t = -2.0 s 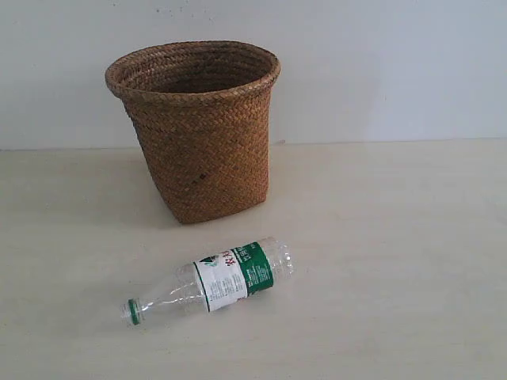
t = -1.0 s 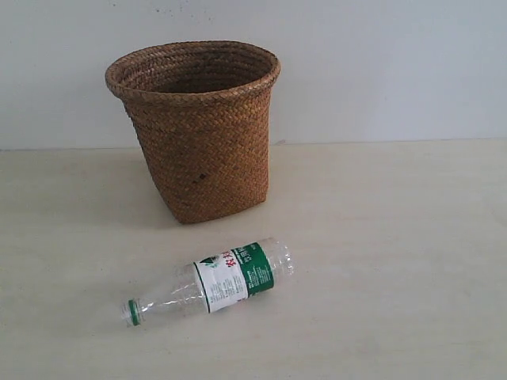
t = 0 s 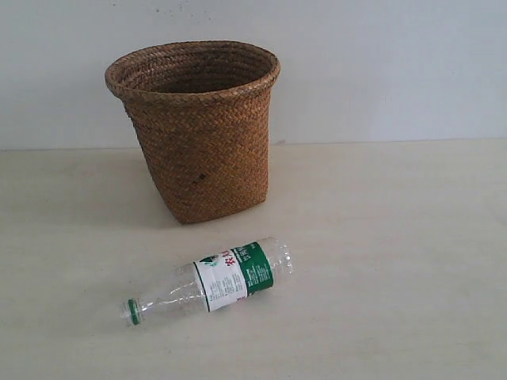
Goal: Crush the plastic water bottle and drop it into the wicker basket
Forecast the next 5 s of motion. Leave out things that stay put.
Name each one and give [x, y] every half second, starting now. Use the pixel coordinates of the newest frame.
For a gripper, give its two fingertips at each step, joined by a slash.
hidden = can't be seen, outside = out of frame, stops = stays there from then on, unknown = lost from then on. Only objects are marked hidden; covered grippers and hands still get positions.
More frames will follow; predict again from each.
clear plastic water bottle: [213, 283] [213, 283] [213, 283] [213, 283] [213, 283] [213, 283] [213, 283] [213, 283] [215, 283] [208, 286] [201, 288]
robot's left gripper: outside outside outside [66, 169]/[67, 170] [98, 235]/[112, 258] [82, 257]/[88, 291] [84, 250]/[93, 284] [109, 273]/[119, 304] [137, 301]/[143, 336] [136, 311]/[141, 331] [114, 313]/[115, 335]

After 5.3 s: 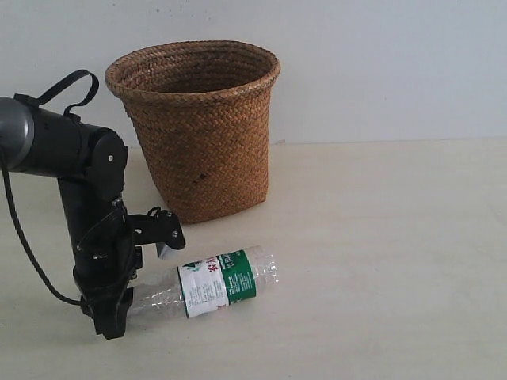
clear plastic water bottle: [196, 289] [198, 289] [197, 289] [200, 290] [212, 290] [223, 290] [220, 291] [215, 291] stops
robot's left gripper: [114, 313]/[114, 336] [115, 313]/[115, 335] [115, 313]/[115, 335] [125, 315]/[127, 337] [144, 318]/[145, 340] [146, 319]/[147, 341] [135, 319]/[137, 341] [134, 319]/[136, 341] [133, 320]/[136, 341] [131, 326]/[134, 347] [131, 328]/[133, 349]
robot's right gripper: outside [420, 120]/[420, 120] [363, 154]/[363, 154] [294, 198]/[294, 198] [270, 240]/[270, 240] [244, 208]/[244, 208] [252, 236]/[252, 236] [253, 253]/[253, 253] [271, 288]/[271, 288] [261, 247]/[261, 247] [248, 240]/[248, 240]

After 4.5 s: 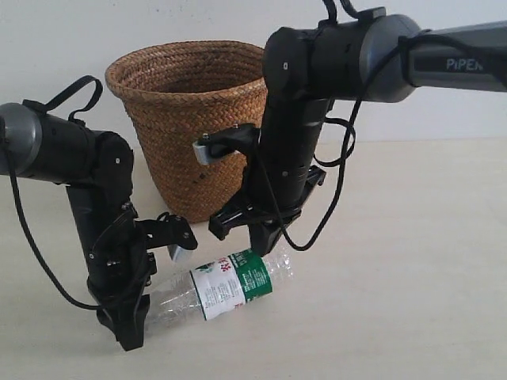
clear plastic water bottle: [212, 291] [212, 291] [212, 297] [212, 299] [212, 298] [212, 297] [212, 297] [212, 298] [211, 301] [209, 304] [206, 306]
robot's left gripper: [131, 326]/[134, 347] [131, 328]/[133, 349] [131, 328]/[133, 349] [130, 330]/[132, 351] [130, 331]/[132, 352] [130, 331]/[132, 352] [130, 331]/[132, 352] [130, 331]/[132, 352] [129, 331]/[130, 352] [127, 333]/[128, 354] [124, 335]/[125, 356]
robot's right gripper: [261, 247]/[261, 247] [248, 240]/[248, 240] [253, 281]/[253, 281] [249, 285]/[249, 285] [239, 222]/[239, 222] [221, 254]/[221, 254] [237, 255]/[237, 255] [222, 271]/[222, 271] [218, 279]/[218, 279] [218, 295]/[218, 295] [215, 298]/[215, 298]

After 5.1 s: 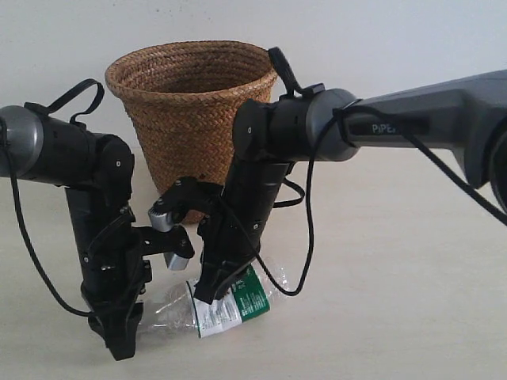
clear plastic water bottle: [207, 306] [210, 302] [210, 300] [204, 226] [198, 153] [193, 79] [191, 85] [190, 92] [198, 89] [182, 28] [191, 36]
robot's left gripper: [124, 335]/[125, 356] [126, 334]/[128, 356] [127, 333]/[128, 355] [130, 332]/[132, 354] [144, 291]/[147, 313] [111, 114]/[119, 140] [78, 61]/[85, 89] [103, 78]/[107, 105] [113, 117]/[116, 142] [104, 56]/[113, 83] [109, 84]/[114, 110]
robot's right gripper: [215, 291]/[215, 291] [242, 198]/[242, 198] outside outside [467, 322]/[467, 322] stops

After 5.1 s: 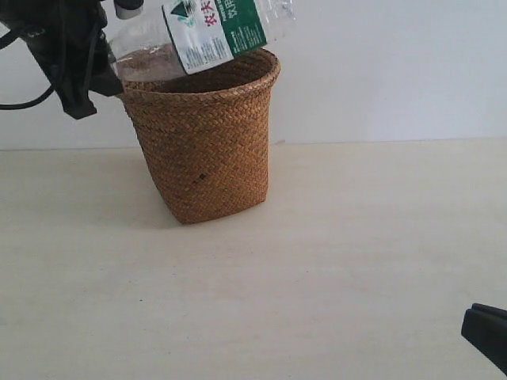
clear plastic water bottle: [193, 38] [200, 64] [207, 90] hidden hidden hidden hidden hidden hidden hidden hidden
robot's left gripper: [108, 61]/[114, 88] [113, 114]/[118, 137] [112, 140]/[118, 161] outside/[132, 35] [72, 4]/[108, 53] [82, 63]/[85, 67] [87, 68]/[89, 70] [23, 117]/[25, 120] outside outside outside

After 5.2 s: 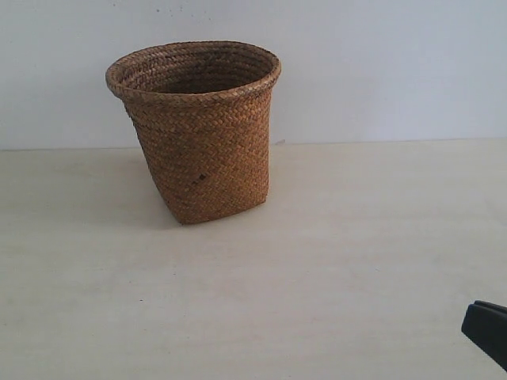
robot's right gripper: [466, 320]/[466, 320] [466, 320]/[466, 320] [466, 320]/[466, 320] [466, 320]/[466, 320] [467, 315]/[467, 315] [467, 311]/[467, 311] [467, 311]/[467, 311] [467, 311]/[467, 311] [467, 311]/[467, 311] outside outside

